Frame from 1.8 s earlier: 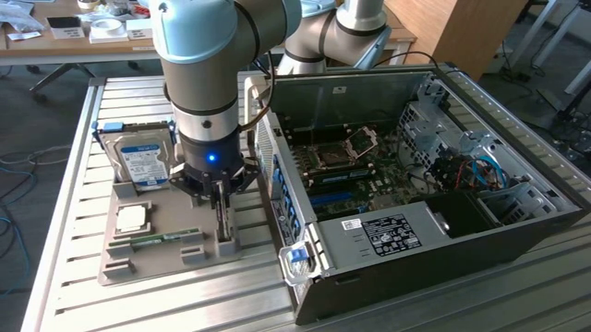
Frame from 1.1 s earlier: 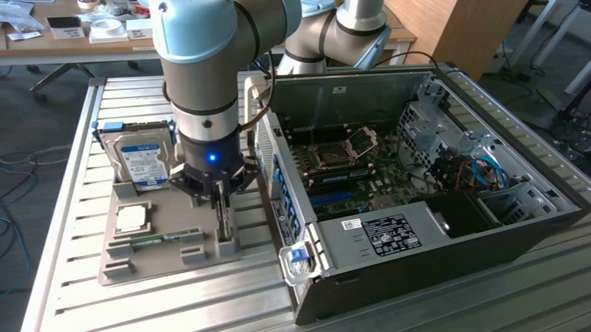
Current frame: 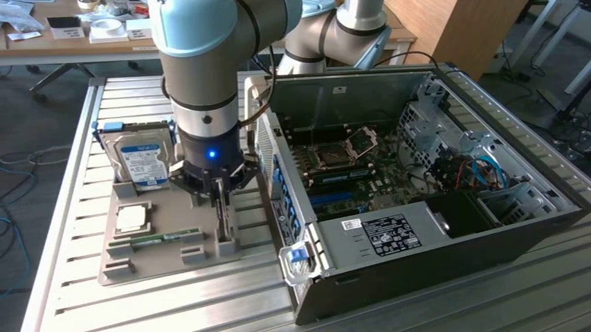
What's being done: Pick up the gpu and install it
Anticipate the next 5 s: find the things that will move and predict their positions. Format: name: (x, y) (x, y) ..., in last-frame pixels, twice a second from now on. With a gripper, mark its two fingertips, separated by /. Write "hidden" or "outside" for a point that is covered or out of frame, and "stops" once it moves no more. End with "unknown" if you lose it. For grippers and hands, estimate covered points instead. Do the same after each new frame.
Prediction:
graphics card: (221, 204) (220, 201) (220, 197) (219, 192) (218, 185) (217, 177) (217, 168) (215, 159) (214, 150) (214, 141) (213, 136)
gripper: (225, 202)/(215, 203) (225, 197)/(214, 199) (225, 194)/(214, 195) (224, 188)/(213, 190) (223, 181)/(212, 183) (222, 173)/(211, 174) (221, 164)/(209, 165) (221, 156)/(208, 157) (220, 147)/(207, 149) (219, 140)/(206, 141) (219, 136)/(205, 138)

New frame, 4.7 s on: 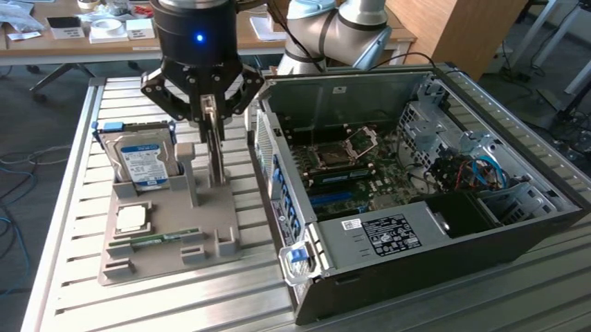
graphics card: (213, 137) (213, 134) (213, 131) (213, 128) (212, 126) (212, 126) (212, 126) (213, 125) (214, 123) (216, 122) (225, 121)
gripper: (219, 137)/(205, 139) (219, 136)/(205, 138) (218, 135)/(205, 136) (218, 130)/(204, 132) (218, 129)/(204, 131) (218, 129)/(204, 131) (218, 129)/(204, 131) (217, 126)/(204, 128) (217, 126)/(204, 127) (220, 125)/(206, 127) (230, 124)/(216, 125)

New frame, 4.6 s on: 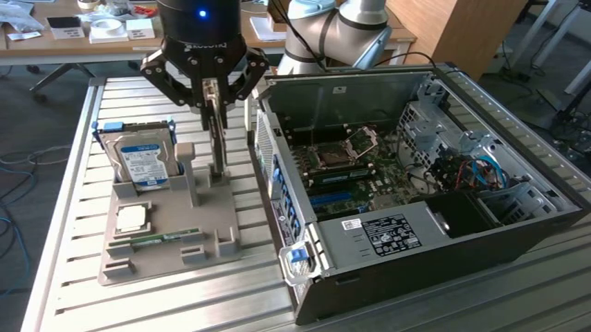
graphics card: (216, 122) (227, 121) (238, 120) (249, 120) (260, 119) (270, 118) (281, 117) (292, 115) (305, 114) (318, 112) (331, 110)
gripper: (222, 125)/(208, 127) (232, 124)/(218, 125) (243, 122)/(230, 124) (254, 121)/(241, 122) (264, 119)/(252, 121) (274, 118)/(261, 120) (284, 117)/(271, 118) (295, 116)/(283, 117) (307, 114)/(296, 116) (321, 113)/(310, 114) (335, 111)/(324, 112)

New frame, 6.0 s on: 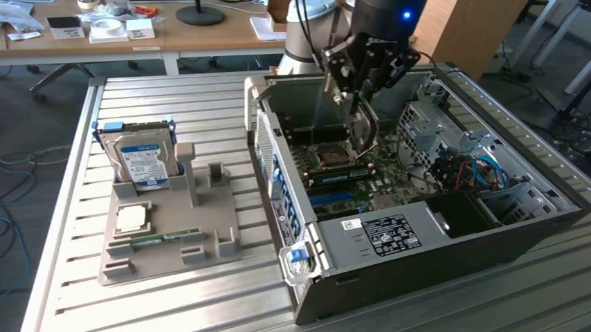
graphics card: (356, 106) (369, 104) (381, 102) (392, 100) (404, 99) (415, 97) (423, 96) (429, 95) (431, 95) stops
gripper: (361, 108)/(350, 110) (374, 107)/(363, 108) (387, 106)/(377, 107) (399, 104)/(390, 105) (412, 103)/(402, 104) (424, 102)/(415, 103) (435, 100)/(426, 101) (438, 100)/(429, 101) (440, 100)/(431, 101) stops

